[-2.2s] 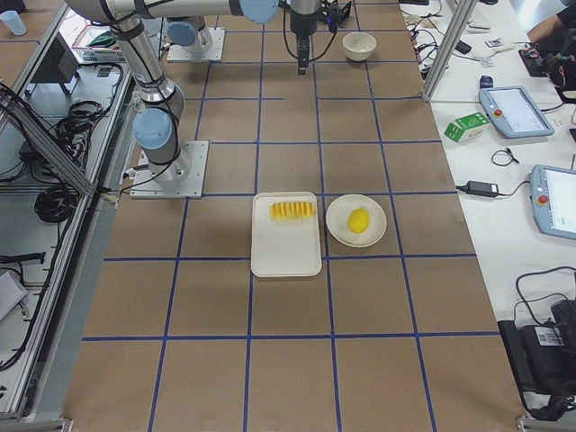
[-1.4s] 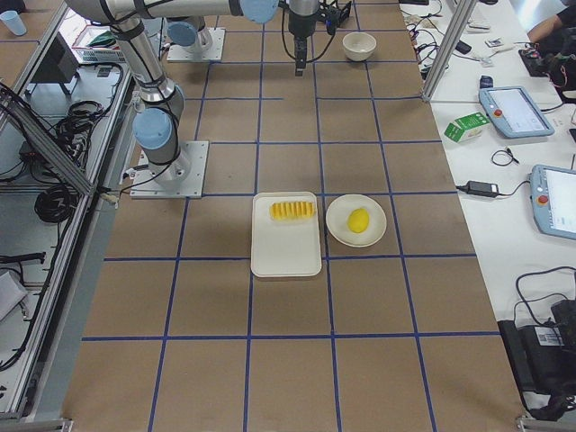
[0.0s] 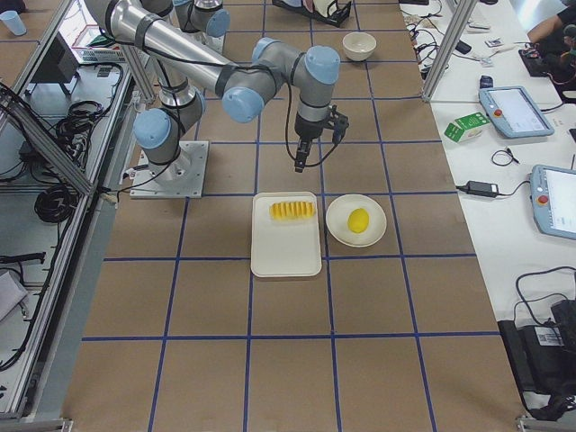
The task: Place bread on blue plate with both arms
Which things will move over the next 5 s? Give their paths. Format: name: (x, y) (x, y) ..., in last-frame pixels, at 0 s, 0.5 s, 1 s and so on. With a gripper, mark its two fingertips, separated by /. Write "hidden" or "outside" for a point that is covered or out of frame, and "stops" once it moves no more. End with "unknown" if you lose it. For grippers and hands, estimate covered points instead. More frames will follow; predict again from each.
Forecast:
yellow ridged bread: (292, 210) (292, 210) (292, 210) (292, 210) (292, 210) (292, 210) (292, 210) (296, 205) (301, 197) (306, 190) (313, 171)
robot's right gripper: (305, 149)/(299, 170) (301, 176)/(296, 198) (302, 189)/(298, 210) (299, 193)/(297, 214) (298, 197)/(297, 219) (296, 200)/(296, 221) (295, 201)/(295, 221) (295, 209)/(295, 214) (301, 204)/(301, 208) (308, 191)/(308, 194) (316, 172)/(316, 175)

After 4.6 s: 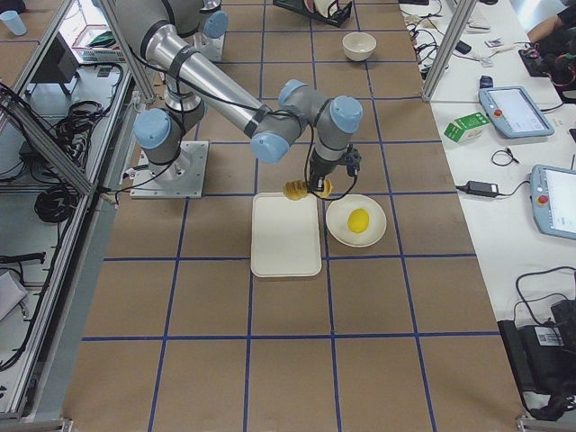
yellow ridged bread: (307, 189) (313, 169) (316, 138) (314, 112) (313, 96) (311, 88) (308, 87) (306, 87) stops
blue plate: hidden (296, 12) (303, 47) (306, 74) (306, 88) (307, 94) stops
robot's left gripper: outside outside (306, 38)/(306, 38) (305, 68)/(305, 68) (304, 71)/(305, 72) (314, 41)/(321, 47) outside outside outside stops
robot's right gripper: (310, 189)/(310, 192) (316, 169)/(316, 171) (320, 138)/(320, 141) (318, 112)/(317, 114) (313, 96)/(313, 98) (316, 84)/(316, 86) (315, 79)/(315, 81) (308, 84)/(308, 85) (302, 89)/(302, 91) (305, 81)/(303, 94) (310, 75)/(308, 90)

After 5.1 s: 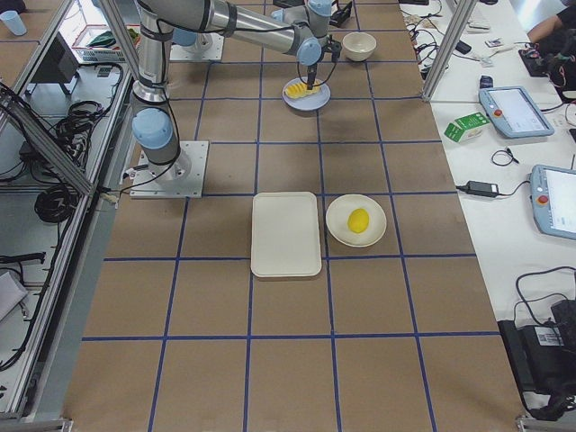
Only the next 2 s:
robot's right gripper: (311, 73)/(310, 89) (320, 72)/(318, 88) (326, 66)/(321, 83) (318, 62)/(315, 80) (316, 61)/(314, 79)

